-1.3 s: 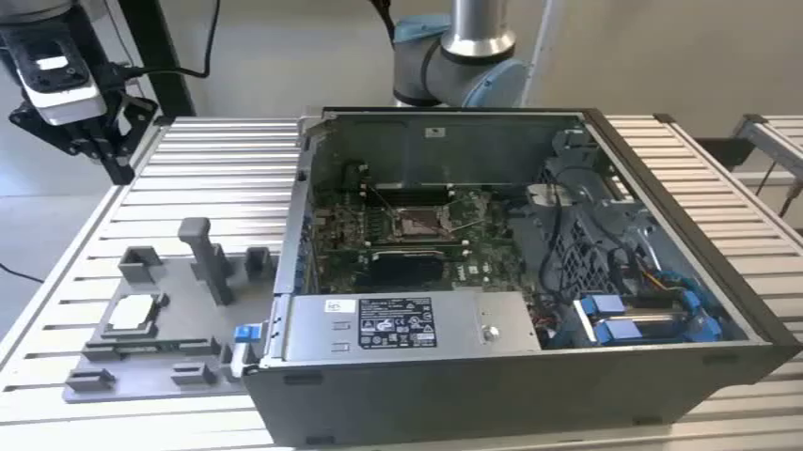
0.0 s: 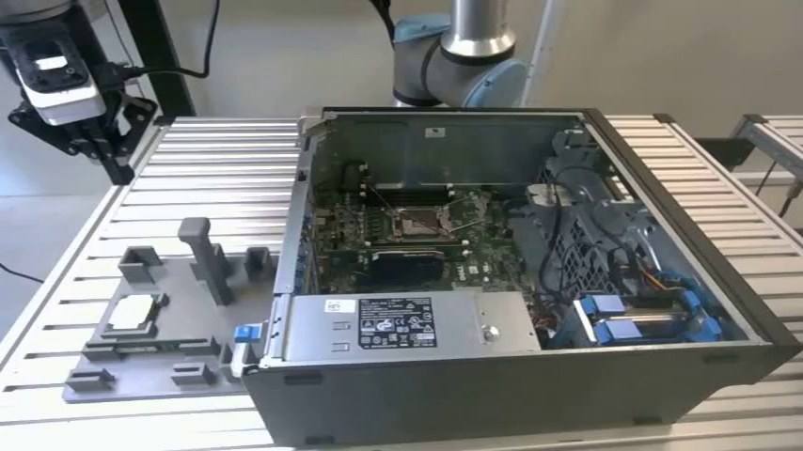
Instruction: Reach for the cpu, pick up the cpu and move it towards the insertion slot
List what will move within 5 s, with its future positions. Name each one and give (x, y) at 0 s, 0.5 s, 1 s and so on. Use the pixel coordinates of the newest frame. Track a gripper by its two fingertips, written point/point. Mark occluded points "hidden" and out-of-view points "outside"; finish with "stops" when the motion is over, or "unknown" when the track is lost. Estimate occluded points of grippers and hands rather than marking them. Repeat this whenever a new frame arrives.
gripper: (122, 173)/(122, 173) (117, 177)/(117, 177) (107, 187)/(107, 187) (95, 194)/(95, 194) (85, 199)/(85, 199) (78, 202)/(78, 202) (76, 202)/(76, 202) (75, 203)/(75, 203) (115, 193)/(20, 194) stops

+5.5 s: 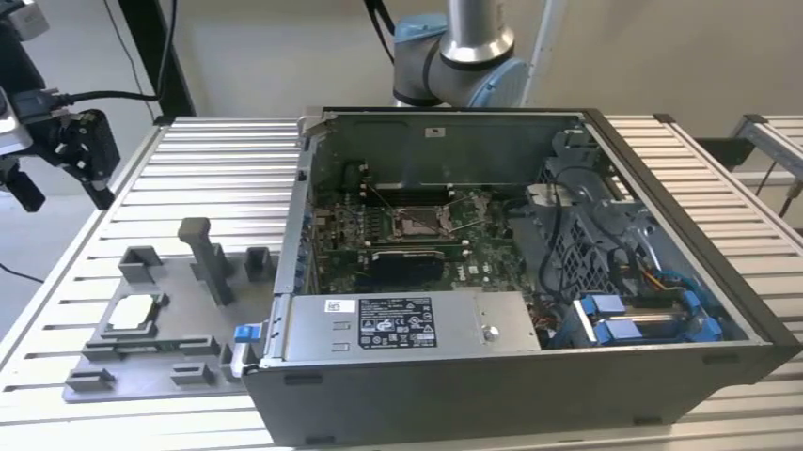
gripper: (113, 193)/(18, 194) (115, 196)/(20, 196) (117, 201)/(24, 201) (119, 204)/(27, 205) (119, 205)/(27, 206) (120, 207)/(29, 208) (124, 213)/(33, 214) (127, 219)/(38, 220) (130, 224)/(42, 225) (132, 228)/(46, 230) (134, 233)/(49, 235)

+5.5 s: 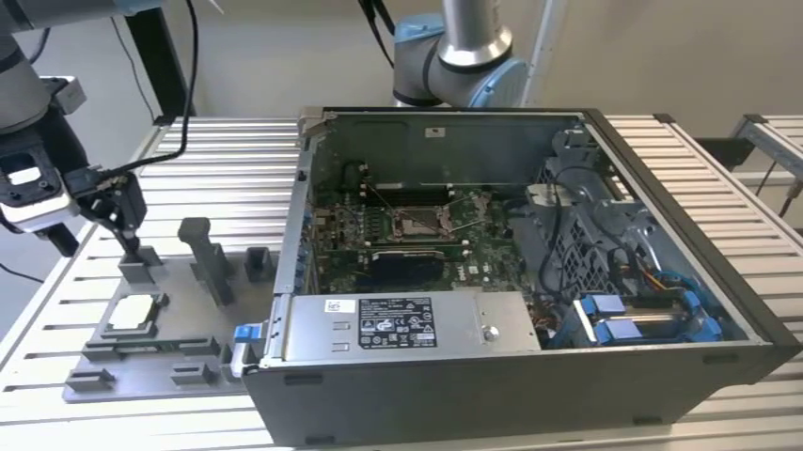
gripper: (137, 238)/(53, 240) (139, 244)/(57, 245) (141, 250)/(60, 252) (143, 257)/(62, 259) (145, 263)/(64, 265) (146, 269)/(66, 271) (147, 273)/(68, 274) (149, 276)/(71, 278) (151, 281)/(73, 282) (154, 286)/(78, 288) (155, 291)/(79, 294)

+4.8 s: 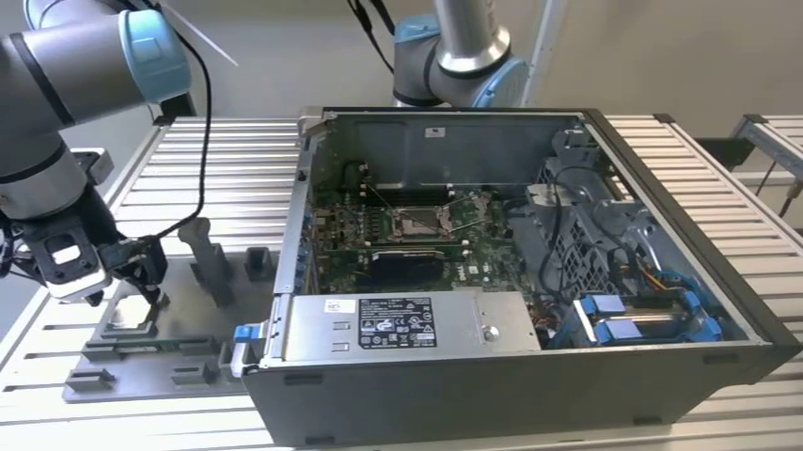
gripper: (155, 290)/(78, 292) (155, 293)/(79, 295) (156, 294)/(80, 296) (155, 296)/(80, 298) (156, 297)/(81, 300) (157, 299)/(83, 302) (158, 300)/(84, 303) (158, 301)/(84, 303) (158, 301)/(84, 303) (125, 307)/(125, 307) (125, 307)/(125, 307)

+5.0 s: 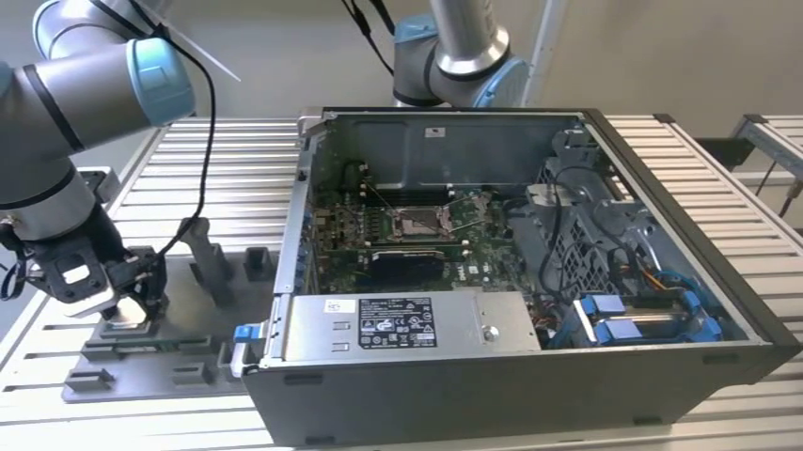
square silver CPU: (132, 311) (129, 308) (127, 305) (124, 302) (120, 298) (116, 294) (112, 290) (108, 286) (104, 280) (99, 274) (95, 269)
gripper: (125, 307)/(125, 307) (124, 305)/(124, 305) (122, 301)/(122, 301) (120, 299)/(120, 299) (119, 297)/(119, 297) (116, 294)/(116, 294) (113, 288)/(113, 288) (109, 282)/(109, 282) (105, 277)/(105, 277) (102, 272)/(102, 272) (97, 265)/(97, 265)

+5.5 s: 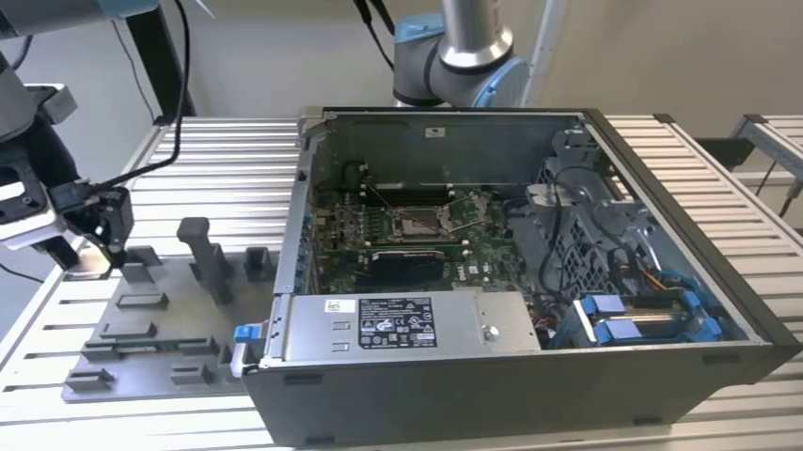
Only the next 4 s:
square silver CPU: (90, 263) (85, 257) (80, 251) (75, 244) (70, 238) (65, 233) (62, 228) (58, 224) (53, 217)
gripper: (92, 258)/(92, 258) (88, 251)/(88, 251) (85, 246)/(85, 246) (80, 239)/(80, 239) (75, 232)/(75, 232) (72, 228)/(72, 228) (71, 225)/(71, 225) (67, 219)/(67, 219) (62, 211)/(62, 211)

